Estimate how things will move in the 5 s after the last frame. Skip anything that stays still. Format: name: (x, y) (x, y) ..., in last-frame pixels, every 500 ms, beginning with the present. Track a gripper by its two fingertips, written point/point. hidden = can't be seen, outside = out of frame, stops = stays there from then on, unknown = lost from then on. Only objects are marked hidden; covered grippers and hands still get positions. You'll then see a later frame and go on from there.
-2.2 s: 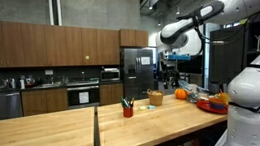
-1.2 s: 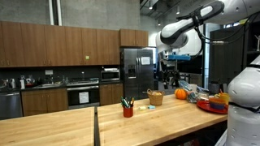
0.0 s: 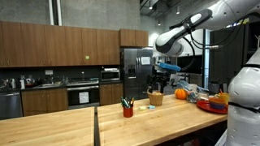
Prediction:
thin dark pen: (129, 107) (129, 107) (129, 107) (129, 107) (129, 107) (129, 107) (128, 106) (127, 106) (127, 105) (126, 106) (123, 107)
gripper: (161, 94)/(151, 94) (149, 95)/(140, 96) (145, 95)/(136, 96) (144, 95)/(135, 96) (134, 99)/(128, 101) (132, 105)/(128, 108) (129, 108)/(126, 111) (127, 107)/(125, 110) (127, 105)/(125, 107) (126, 108)/(125, 110) (125, 111)/(124, 113)

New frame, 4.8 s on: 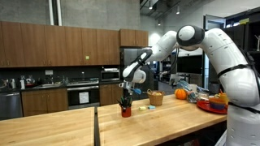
red mug: (126, 111) (123, 114) (115, 117) (112, 117) (111, 116) (113, 113) (116, 111) (118, 110) (120, 109) (121, 109) (117, 106)
black pen with orange cap: (128, 107) (126, 109) (119, 112) (117, 113) (116, 112) (118, 111) (122, 111) (127, 112) (138, 118) stops
reddish brown pen: (126, 107) (123, 110) (116, 114) (114, 114) (114, 113) (116, 111) (119, 110) (122, 110) (125, 110) stops
green marker: (124, 107) (123, 110) (118, 113) (116, 114) (116, 113) (119, 111) (122, 111) (125, 111) (132, 113) stops
teal pen: (124, 106) (124, 109) (120, 113) (118, 114) (118, 114) (120, 113) (122, 113) (126, 113) (134, 115) (135, 117) (132, 117)
white marker with red cap: (126, 107) (123, 110) (116, 113) (114, 113) (115, 113) (117, 111) (120, 110) (124, 110) (131, 112) (133, 113) (133, 114)
thin dark pen: (125, 107) (121, 108) (113, 111) (113, 111) (113, 111) (116, 109) (120, 109) (124, 109) (133, 110) (140, 111) (145, 112)
gripper: (126, 110)/(124, 112) (122, 112)/(122, 112) (114, 114)/(113, 114) (109, 113)/(108, 113) (109, 111)/(108, 110) (112, 108)/(111, 107) (115, 105)/(115, 105) (120, 104)/(120, 103) (122, 104)/(121, 103) (122, 104)/(122, 103) (119, 101)/(119, 100)

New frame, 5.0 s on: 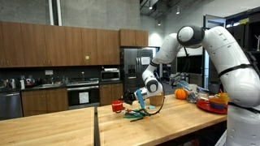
red mug: (117, 106) (114, 104) (119, 104) (125, 105) (134, 103) (142, 101) (144, 113) stops
black pen with orange cap: (139, 119) (139, 119) (139, 119) (139, 119) (139, 119) (139, 119) (138, 127) (133, 133) stops
reddish brown pen: (125, 109) (120, 112) (115, 111) (111, 110) stops
teal pen: (132, 117) (131, 119) (131, 119) (131, 119) (131, 119) (131, 119) (131, 122) (129, 125) stops
thin dark pen: (145, 112) (147, 112) (148, 112) (148, 112) (148, 112) (148, 112) (171, 108) (186, 106) stops
gripper: (119, 101)/(119, 100) (116, 99)/(115, 98) (120, 102)/(120, 101) (124, 100)/(123, 100) (131, 98)/(131, 98) (141, 94)/(140, 94) (148, 103)/(147, 103) (154, 108)/(150, 109) (155, 108)/(145, 110) (152, 111)/(143, 113) (146, 111)/(144, 112)

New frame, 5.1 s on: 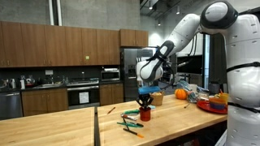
red mug: (145, 114) (145, 113) (145, 111) (145, 111) (144, 111) (143, 111) (141, 110) (146, 106) (158, 105) (169, 110) (171, 112)
gripper: (146, 111)/(145, 112) (145, 110)/(143, 110) (145, 109)/(138, 109) (144, 106)/(134, 107) (143, 109)/(134, 109) (140, 112)/(135, 112) (138, 108)/(137, 108) (142, 104)/(141, 104) (154, 104)/(154, 104) (164, 109)/(163, 109) (165, 106)/(159, 107)

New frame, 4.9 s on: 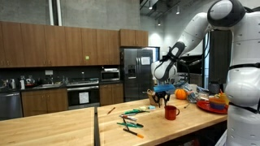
gripper: (166, 107)/(160, 108) (162, 98)/(152, 99) (162, 99)/(152, 100) (161, 98)/(151, 98) (160, 91)/(151, 92) (159, 91)/(151, 91) (161, 92)/(152, 92) (162, 94)/(153, 94) (160, 96)/(155, 95) (158, 94)/(153, 94) (153, 91)/(148, 90)

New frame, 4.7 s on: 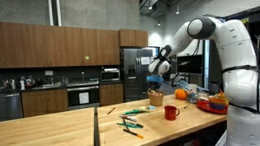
small yellow block: (153, 91) (148, 93) (148, 100) (149, 106) (149, 110) stops
gripper: (156, 92)/(151, 92) (151, 93)/(146, 93) (151, 103)/(145, 102) (155, 99)/(145, 98) (158, 91)/(149, 90) (159, 88)/(151, 89) (159, 91)/(153, 93) (159, 93)/(154, 95) (158, 95)/(154, 97) (157, 95)/(155, 96) (156, 93)/(154, 94)

